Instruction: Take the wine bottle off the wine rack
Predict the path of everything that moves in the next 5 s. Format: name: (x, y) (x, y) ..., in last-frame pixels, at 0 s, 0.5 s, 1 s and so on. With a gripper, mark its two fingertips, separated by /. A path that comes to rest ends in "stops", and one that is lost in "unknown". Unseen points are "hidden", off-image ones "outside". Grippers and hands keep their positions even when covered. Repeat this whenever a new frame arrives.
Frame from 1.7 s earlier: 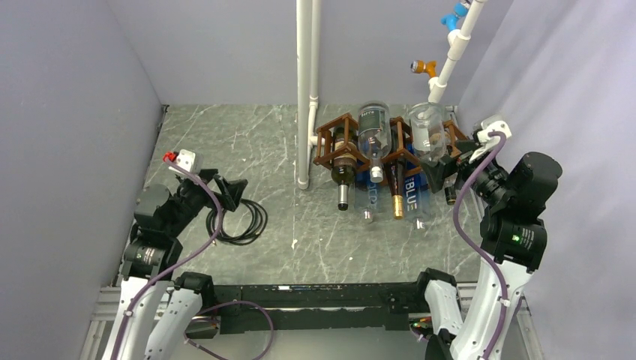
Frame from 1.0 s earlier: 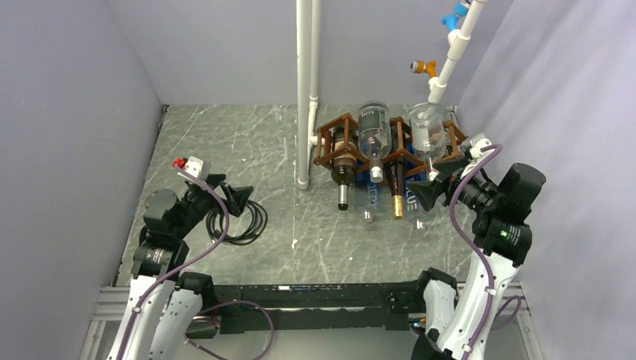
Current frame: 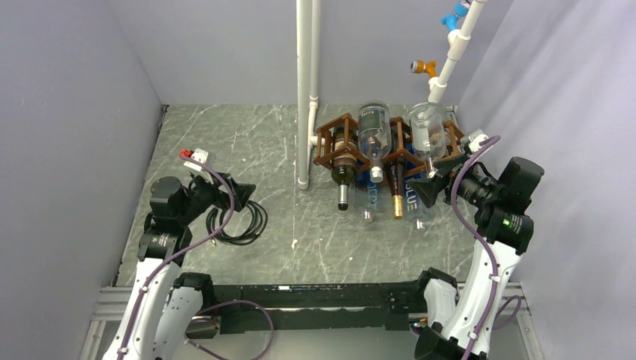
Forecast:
robot's left gripper: (230, 175)/(254, 185) (238, 168)/(260, 174) (247, 160)/(267, 167) (242, 159)/(265, 163) (242, 164)/(265, 166) (244, 166)/(267, 167) (278, 175)/(297, 178) (334, 172)/(355, 171) (356, 172)/(381, 169) (363, 167)/(385, 164) (365, 169)/(386, 167)
robot's right gripper: (410, 179)/(434, 163) (412, 178)/(436, 164) (417, 177)/(442, 165) (424, 169)/(449, 162) (419, 168)/(445, 158) (407, 159)/(431, 147) (387, 162)/(404, 154) (401, 153)/(421, 149) (408, 150)/(428, 150) stops

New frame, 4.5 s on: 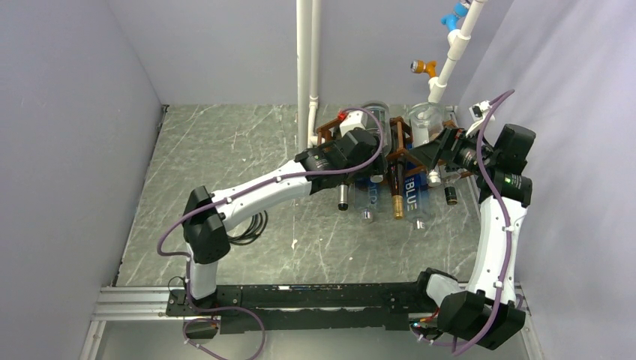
clear glass bottle with dark label: (375, 134) (375, 134) (375, 134) (375, 134) (374, 134) (374, 132) (377, 135) (377, 139) (373, 141) (368, 145) (364, 149)
robot's left gripper: (364, 167)/(386, 164) (365, 169)/(386, 167) (367, 167)/(388, 165) (366, 164)/(385, 161) (371, 163)/(384, 161) (370, 160)/(379, 159) (368, 166)/(377, 167) (366, 170)/(375, 171) (361, 171)/(370, 173) (356, 175)/(364, 177) (353, 179)/(361, 182)

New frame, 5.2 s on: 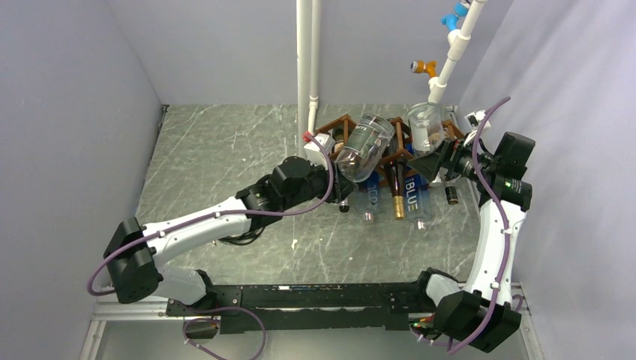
clear glass bottle with dark label: (362, 151) (348, 162) (332, 175) (315, 190) (302, 204) (296, 224) (299, 233) (297, 240) stops
robot's left gripper: (349, 182)/(357, 184) (335, 192)/(342, 196) (314, 208)/(322, 213) (290, 224)/(297, 229) (277, 234)/(286, 239) (269, 247)/(278, 250) (275, 252)/(284, 253) (277, 257)/(286, 257) (277, 259)/(286, 258) (277, 259)/(288, 258) (279, 257)/(292, 255)
robot's right gripper: (409, 161)/(428, 156) (400, 175)/(416, 164) (384, 189)/(396, 168) (375, 204)/(379, 174) (361, 215)/(354, 182) (342, 223)/(331, 192) (325, 241)/(313, 214) (317, 245)/(308, 221) (313, 248)/(306, 228) stops

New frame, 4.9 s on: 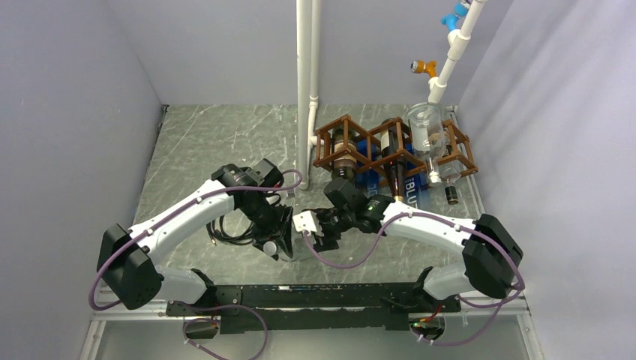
clear glass bottle with dark label: (296, 242) (297, 239) (299, 239) (300, 239) (300, 239) (300, 239) (300, 239) (300, 239) (300, 238) (292, 232) (275, 211)
robot's left gripper: (279, 258)/(292, 256) (280, 249)/(298, 246) (277, 246)/(299, 242) (284, 234)/(304, 233) (282, 210)/(296, 227) (278, 198)/(293, 225) (289, 201)/(302, 232) (300, 204)/(310, 228) (305, 214)/(308, 221) (295, 208)/(300, 217) (271, 186)/(278, 191)
robot's right gripper: (312, 250)/(305, 229) (311, 249)/(305, 228) (310, 248)/(303, 224) (321, 244)/(314, 216) (331, 234)/(320, 205) (374, 199)/(377, 166) (381, 195)/(386, 166) stops

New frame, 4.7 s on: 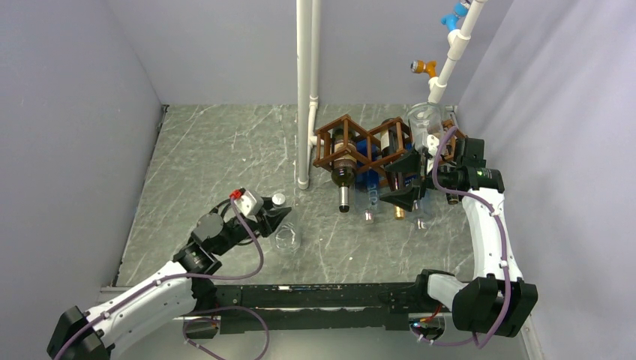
clear glass bottle with dark label: (285, 228) (267, 195) (265, 163) (269, 139) (273, 123) (273, 116) stops
robot's left gripper: (283, 199)/(290, 206) (258, 164)/(267, 168) (252, 125)/(261, 127) (261, 107)/(269, 110) (268, 90)/(276, 93) (271, 79)/(279, 82) (272, 83)/(279, 86) (267, 83)/(279, 88) (252, 76)/(276, 85) (227, 87)/(254, 93) (224, 112)/(249, 115)

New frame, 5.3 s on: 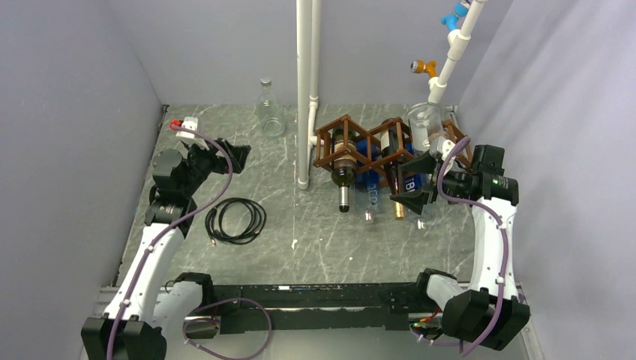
robot's left gripper: (223, 142)/(248, 146) (227, 168)/(252, 172) (229, 175)/(253, 179) (231, 178)/(255, 181) stops
robot's right gripper: (391, 195)/(400, 167) (395, 193)/(409, 166) (410, 175)/(433, 159) (418, 167)/(444, 159) (426, 162)/(454, 160) (433, 160)/(457, 164) (423, 164)/(442, 167) (420, 166)/(435, 169) (420, 168)/(432, 171) stops

